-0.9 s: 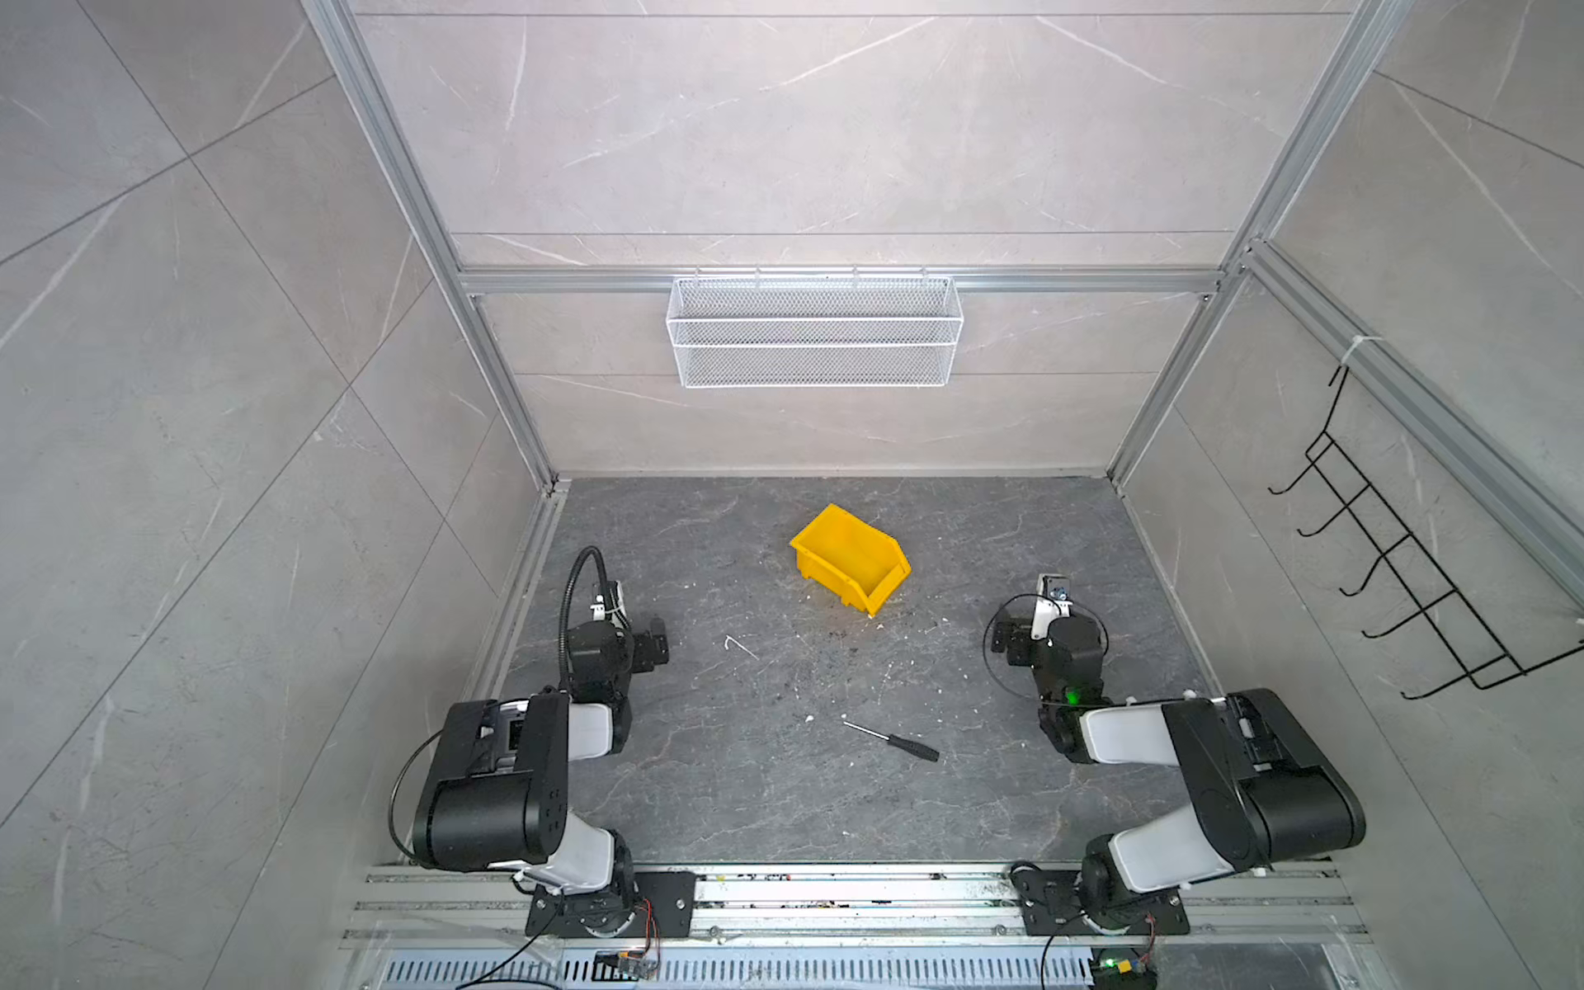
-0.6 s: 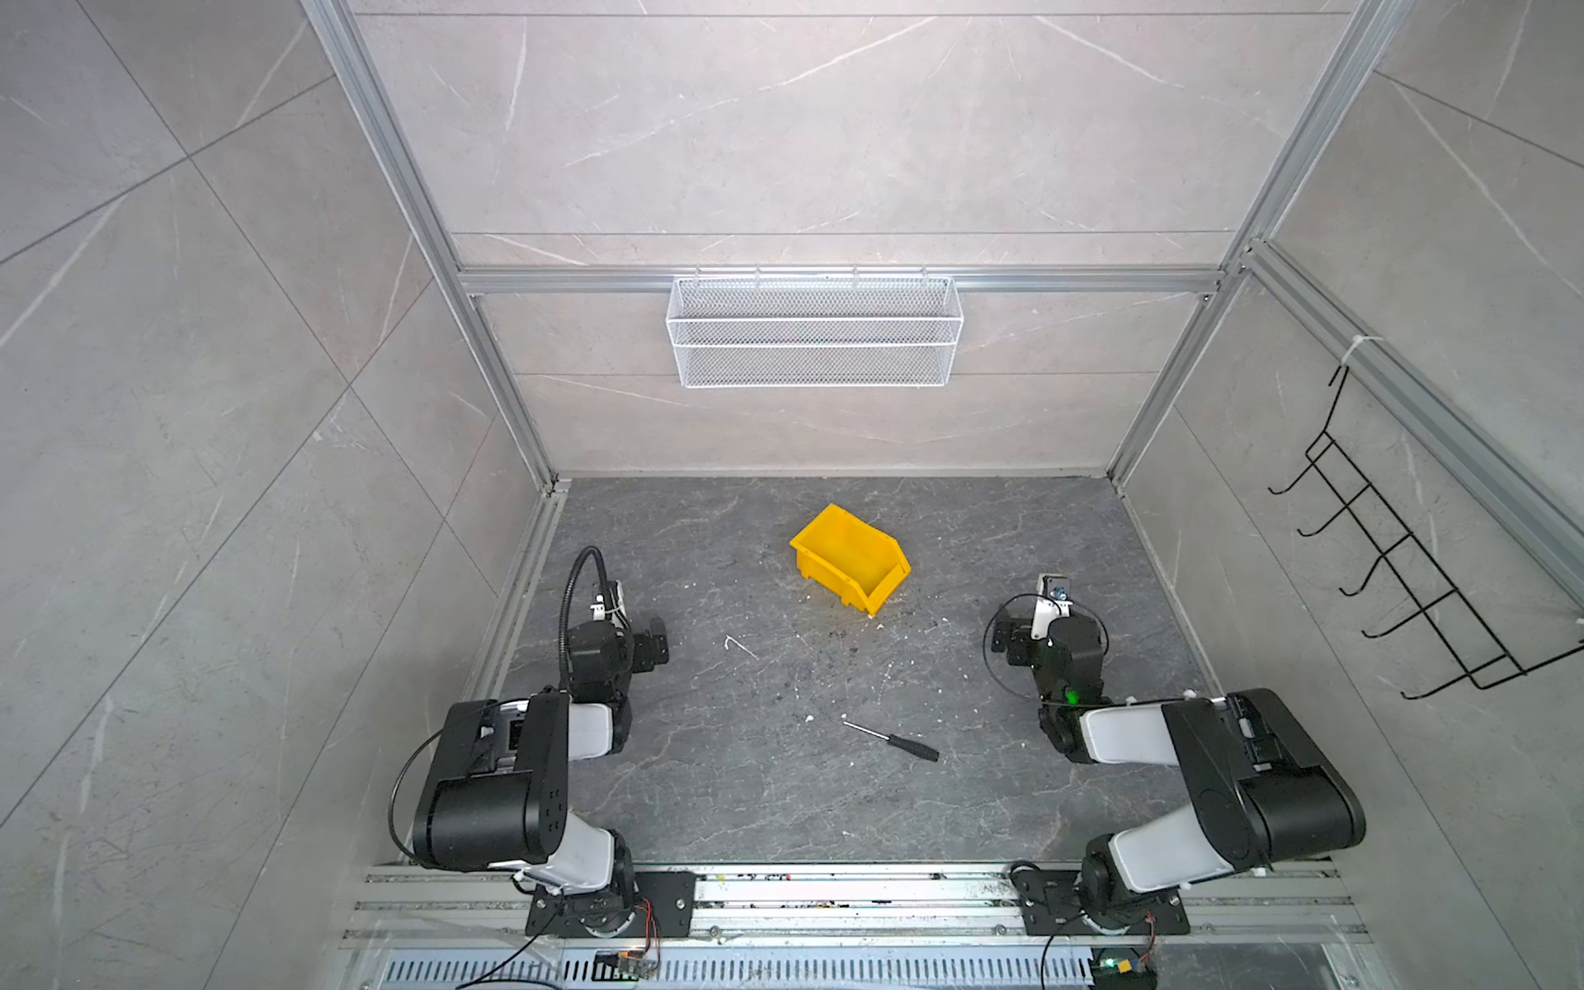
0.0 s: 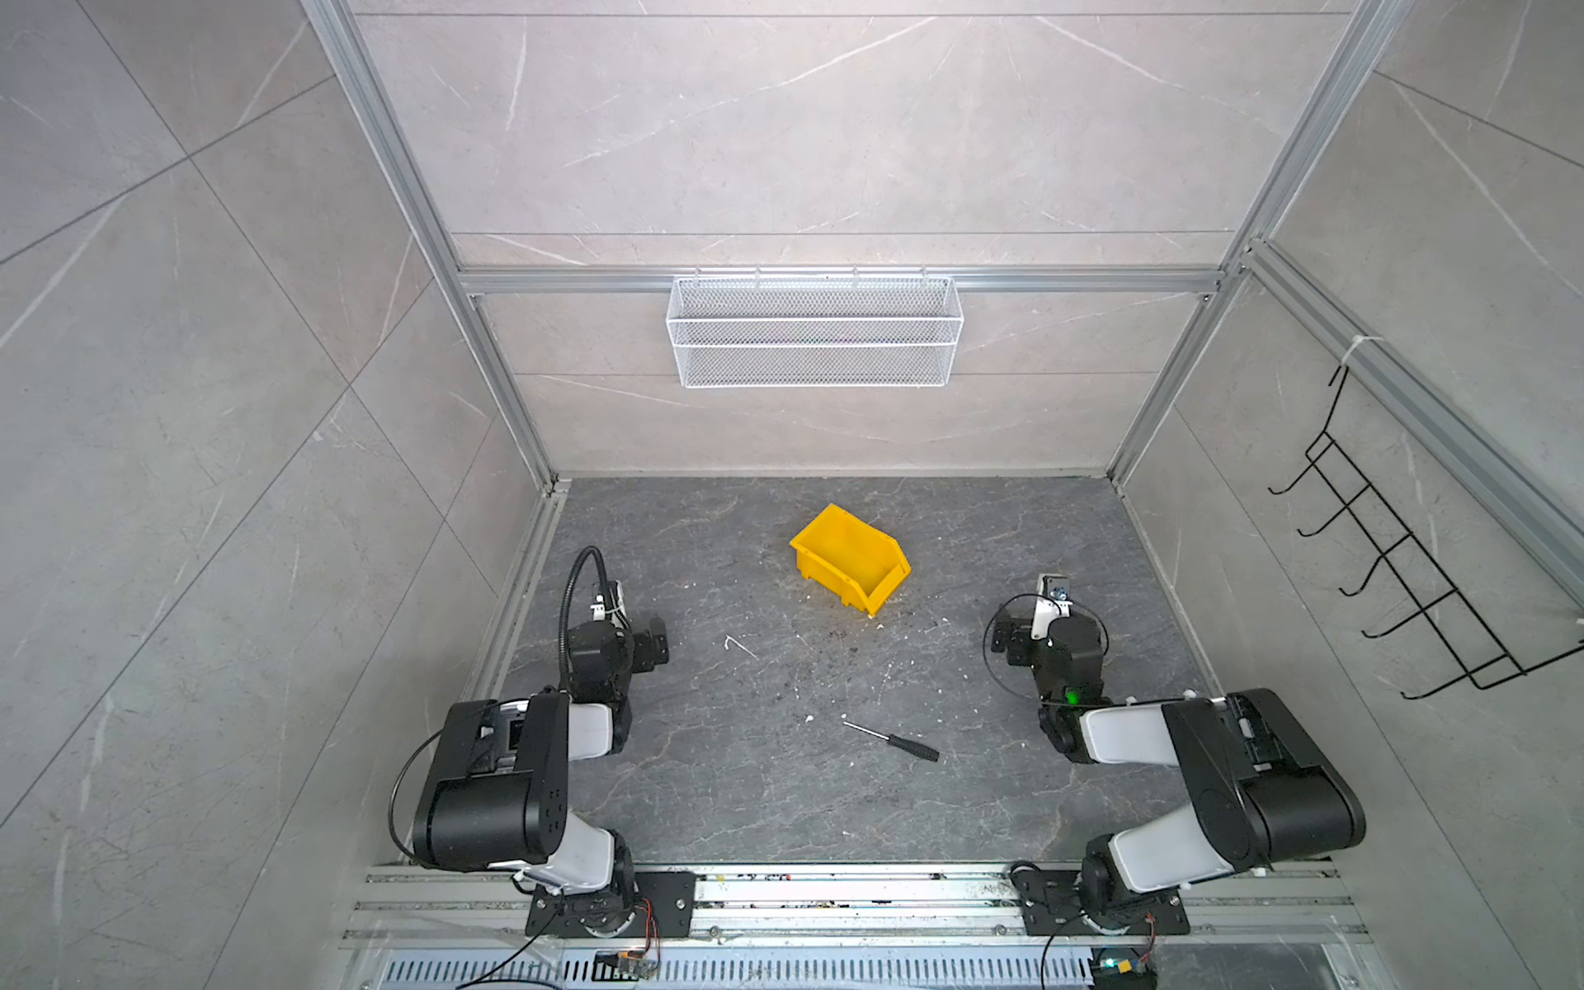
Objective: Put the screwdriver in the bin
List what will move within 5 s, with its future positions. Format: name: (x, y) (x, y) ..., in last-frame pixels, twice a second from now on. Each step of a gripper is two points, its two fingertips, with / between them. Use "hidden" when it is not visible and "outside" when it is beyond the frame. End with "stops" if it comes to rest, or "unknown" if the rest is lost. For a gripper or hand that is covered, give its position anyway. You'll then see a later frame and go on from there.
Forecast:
black-handled screwdriver: (896, 740) (896, 740) (896, 740) (896, 740) (896, 740) (896, 740) (896, 740) (896, 735) (890, 712) (890, 633) (871, 568)
left gripper: (661, 636)/(661, 658) (668, 631)/(668, 656) (710, 648)/(708, 673) (755, 725)/(740, 750) (752, 740)/(735, 765) (750, 751)/(733, 774) (750, 755)/(733, 777) (750, 755)/(733, 777) (750, 755)/(733, 775) (760, 727)/(744, 747) (778, 691)/(765, 712)
right gripper: (995, 648)/(995, 626) (993, 648)/(995, 624) (1000, 651)/(995, 601) (955, 718)/(918, 680) (906, 757)/(921, 728) (904, 759)/(917, 733) (908, 753)/(914, 735) (908, 747)/(916, 735) (902, 727)/(912, 717) (899, 650)/(909, 642) (879, 586)/(889, 578)

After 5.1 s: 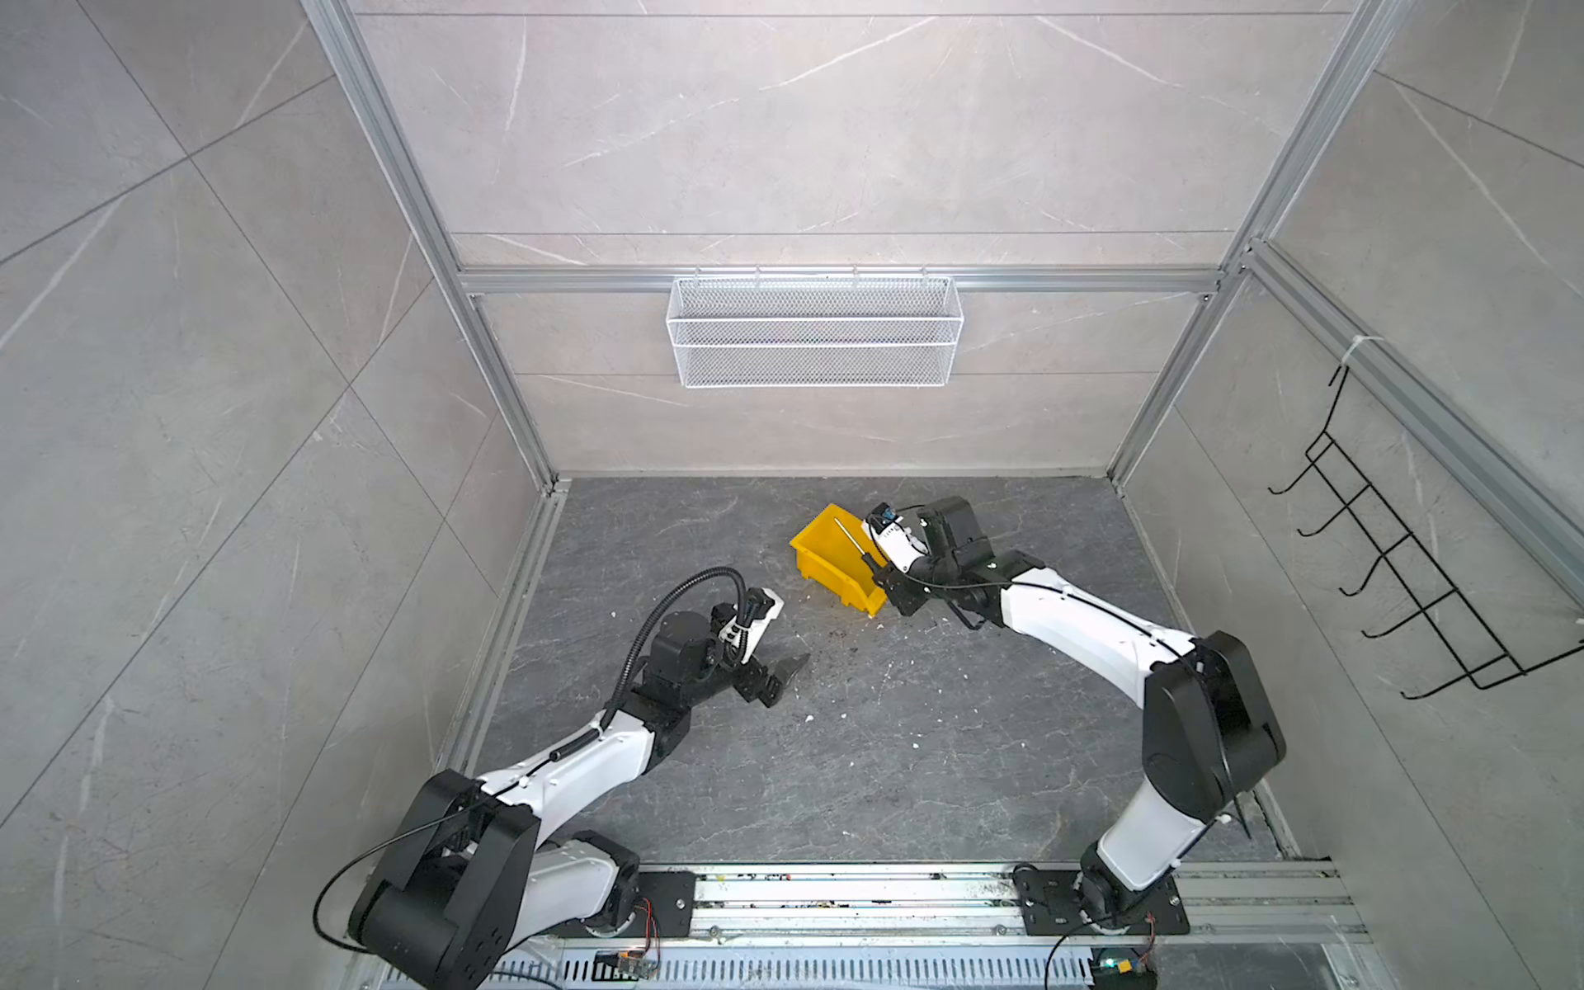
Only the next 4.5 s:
left gripper: (782, 683)/(770, 705) (785, 671)/(772, 693) (785, 671)/(772, 693) (785, 671)/(772, 693) (781, 670)/(769, 693) (761, 663)/(753, 687) (697, 649)/(695, 671) (679, 646)/(679, 671) (663, 635)/(663, 658) (661, 636)/(661, 658)
right gripper: (874, 574)/(884, 567) (865, 564)/(877, 556) (857, 559)/(867, 549) (859, 566)/(868, 556) (861, 575)/(876, 559) (873, 582)/(885, 560) (936, 612)/(931, 577) (985, 644)/(983, 605) (992, 650)/(991, 619) (993, 651)/(993, 624)

